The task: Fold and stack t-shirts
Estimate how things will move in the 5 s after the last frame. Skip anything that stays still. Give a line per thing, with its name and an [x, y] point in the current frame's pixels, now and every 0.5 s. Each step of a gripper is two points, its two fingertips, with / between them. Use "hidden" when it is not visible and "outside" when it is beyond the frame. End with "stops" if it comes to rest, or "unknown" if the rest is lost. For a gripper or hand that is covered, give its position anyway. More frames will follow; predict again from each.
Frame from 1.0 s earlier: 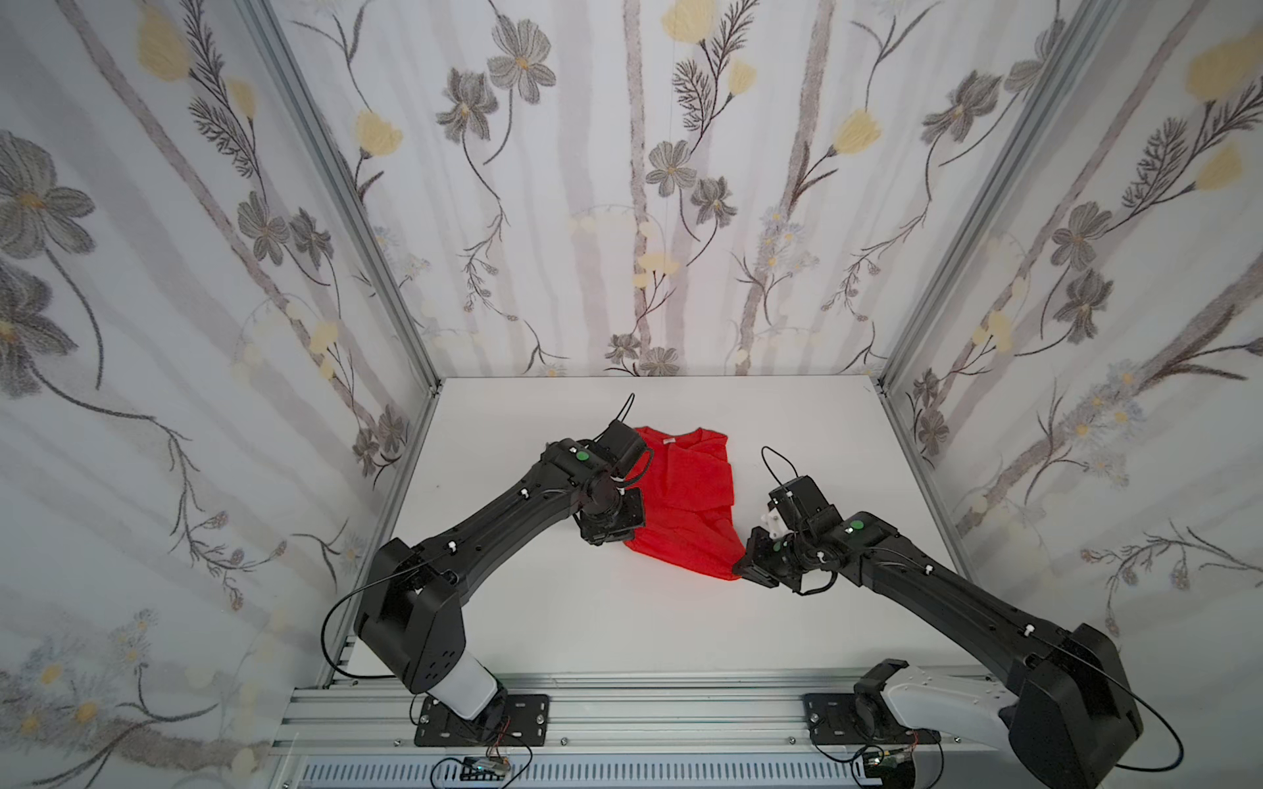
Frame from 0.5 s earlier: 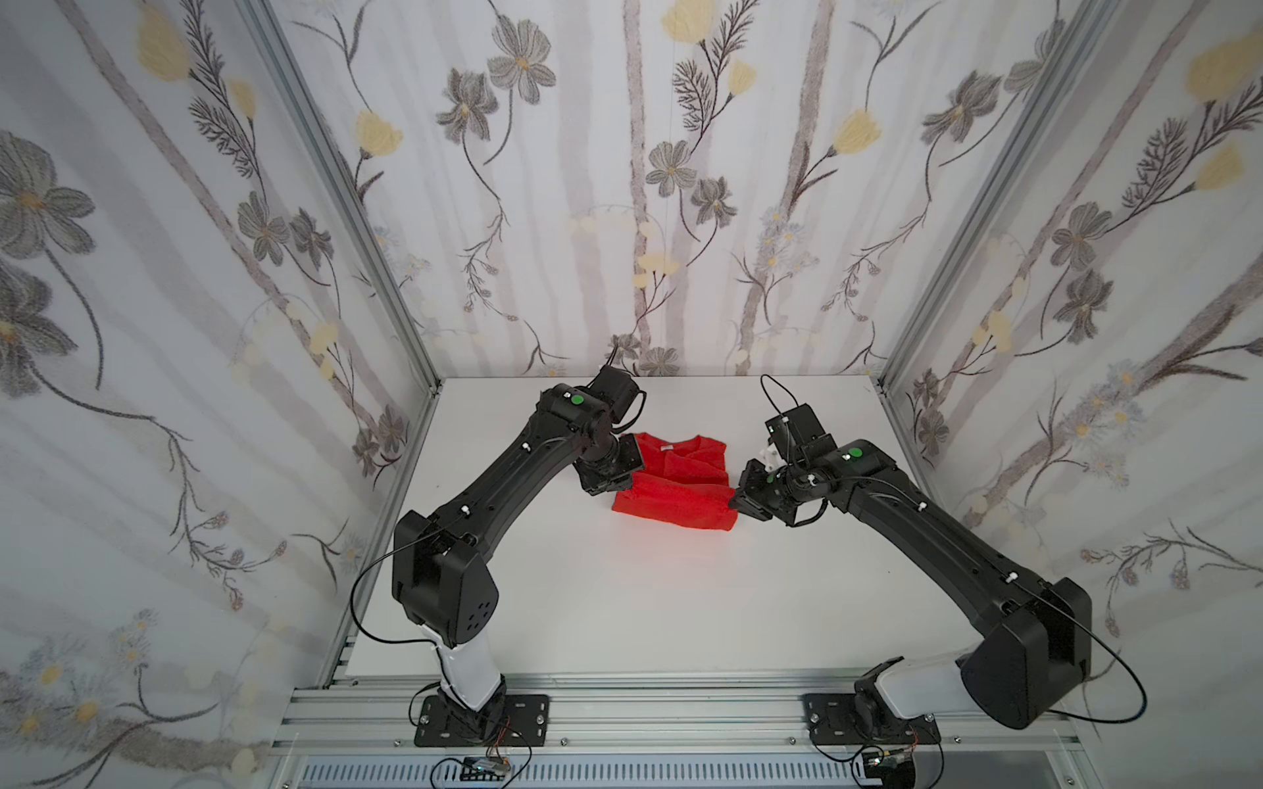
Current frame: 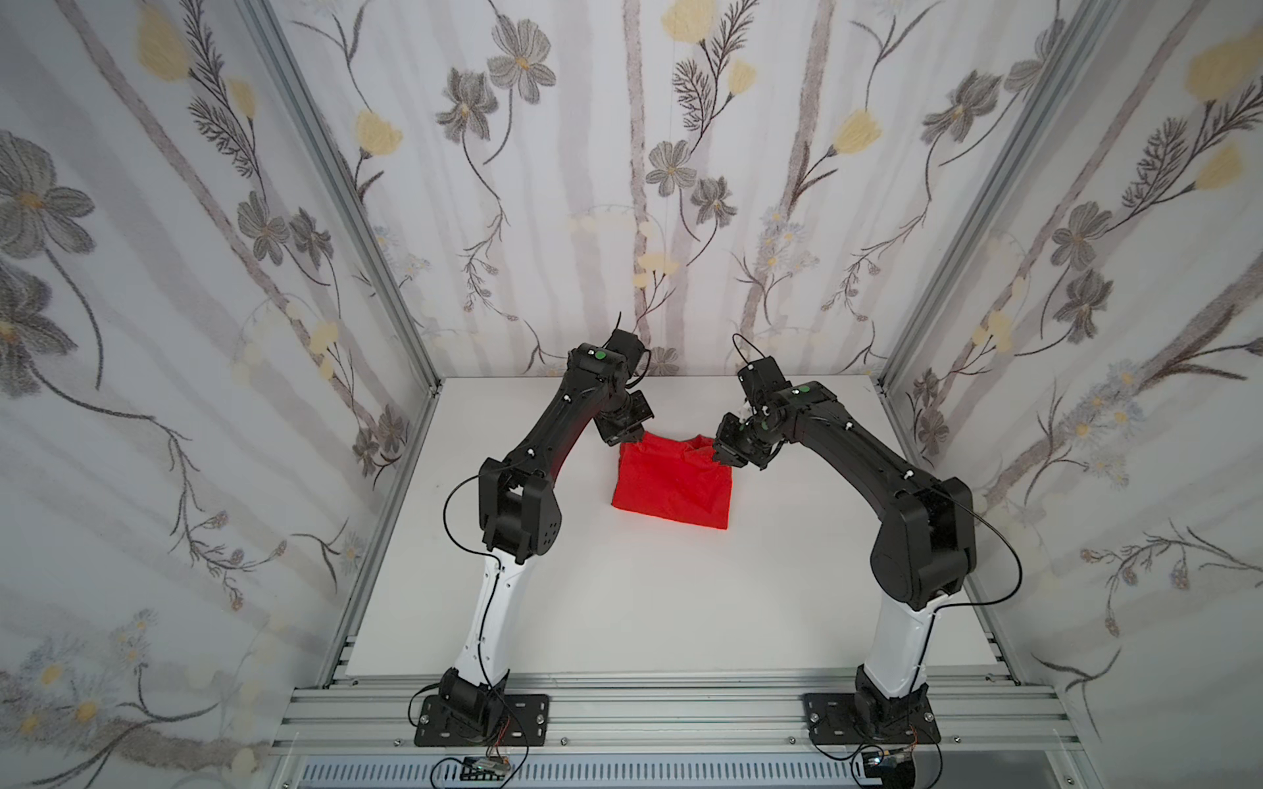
red t-shirt: [673, 479] [671, 474] [673, 469] [673, 469] [671, 481] [658, 498] [655, 501] [658, 504] stops
robot's left gripper: [638, 438]/[639, 438] [641, 441]/[642, 441] [614, 419]/[640, 400] [667, 444]/[679, 437] [642, 494]/[654, 490] [643, 467]/[661, 460] [641, 461]/[654, 456] [617, 465]/[631, 461] [621, 489]/[634, 486] [617, 527]/[628, 524] [610, 525]/[627, 521]
robot's right gripper: [715, 457]/[716, 458] [709, 445]/[710, 446] [707, 407]/[728, 424] [691, 436]/[692, 436] [704, 435]/[706, 436] [690, 419]/[692, 421] [682, 499]/[683, 499] [703, 520]/[704, 521] [686, 467]/[687, 467] stops

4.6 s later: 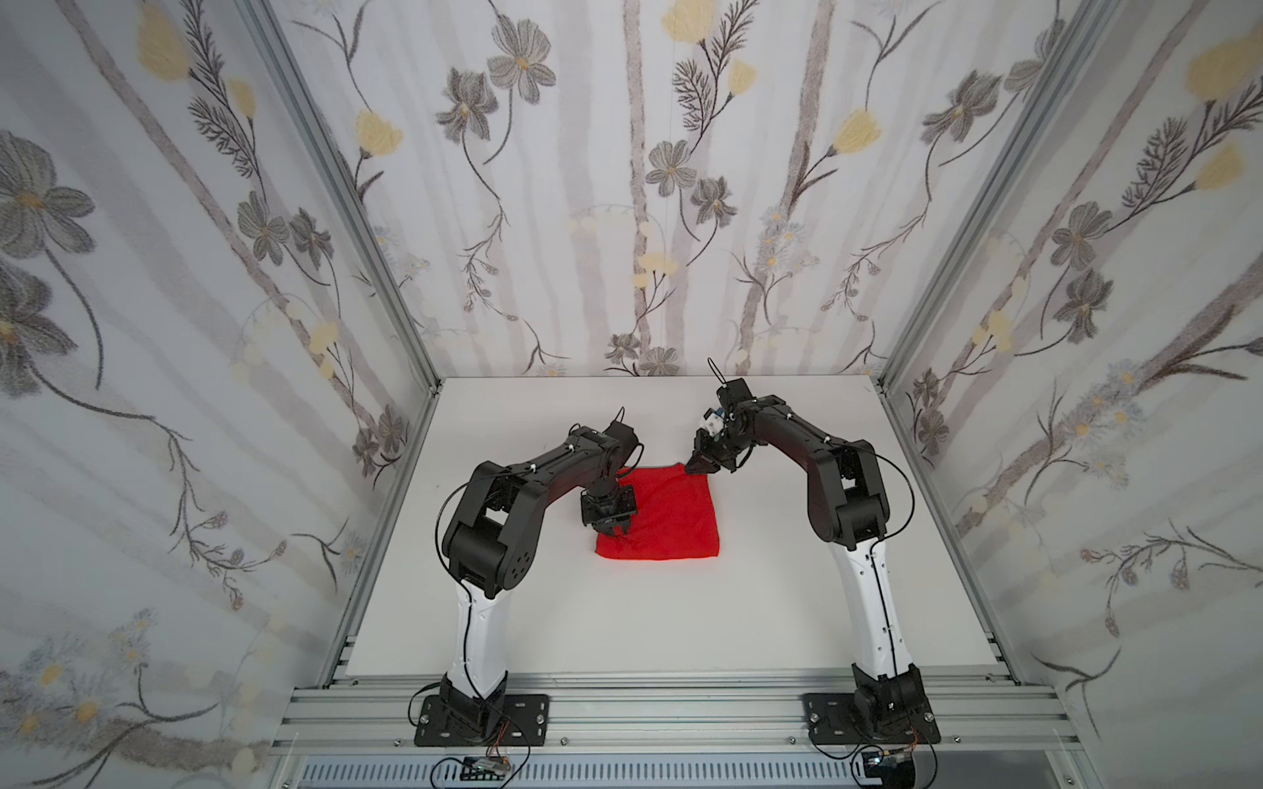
red t-shirt: [657, 513] [657, 514] [657, 515] [656, 515] [651, 518] [646, 522] [689, 477] [736, 406] [744, 398] stops
robot's left gripper: [612, 535]/[623, 533] [606, 538]/[624, 535] [595, 590]/[610, 587] [614, 528]/[626, 526] [601, 556]/[612, 554] [600, 536]/[612, 534] [589, 500]/[614, 496] [570, 517]/[597, 513] [572, 519]/[598, 513] [546, 483]/[592, 480] [479, 507]/[527, 501]
robot's right gripper: [688, 469]/[688, 469] [686, 471]/[686, 471] [688, 468]/[689, 469] [695, 458]/[710, 464] [696, 490]/[719, 497] [679, 506]/[681, 508] [724, 460]/[726, 461] [769, 392]/[770, 392] [772, 363]/[810, 371] [749, 344]/[791, 345] [772, 473]/[821, 460]

